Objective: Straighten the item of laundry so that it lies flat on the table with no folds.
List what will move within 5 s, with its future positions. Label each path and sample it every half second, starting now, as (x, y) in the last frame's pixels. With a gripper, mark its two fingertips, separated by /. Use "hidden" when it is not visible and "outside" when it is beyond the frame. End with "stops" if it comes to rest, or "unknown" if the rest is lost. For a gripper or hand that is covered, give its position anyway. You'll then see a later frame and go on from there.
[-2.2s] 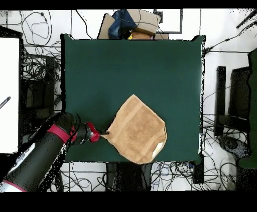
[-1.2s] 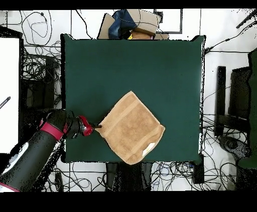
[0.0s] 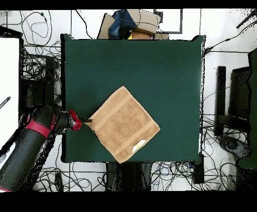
tan towel: (123, 125) (123, 124) (123, 124) (123, 122) (123, 119) (122, 116) (121, 116) (120, 115) (113, 108) (108, 104) (103, 100)
gripper: (89, 118)/(89, 118) (90, 116)/(90, 116) (92, 115)/(92, 115) (91, 112)/(91, 112) (95, 104)/(95, 104) (98, 97)/(98, 97) (95, 96)/(95, 96) (92, 96)/(92, 96) (83, 87)/(83, 87) (78, 83)/(78, 83) (75, 77)/(75, 77)

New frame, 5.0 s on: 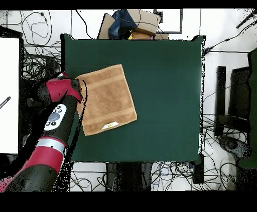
gripper: (75, 77)/(75, 77) (71, 74)/(77, 79) (72, 75)/(78, 80) (75, 77)/(81, 82) (76, 83)/(82, 88) (84, 88)/(90, 92) (98, 96)/(104, 101) (111, 104)/(117, 109) (123, 110)/(129, 115) (131, 116)/(137, 121) (135, 117)/(143, 122)

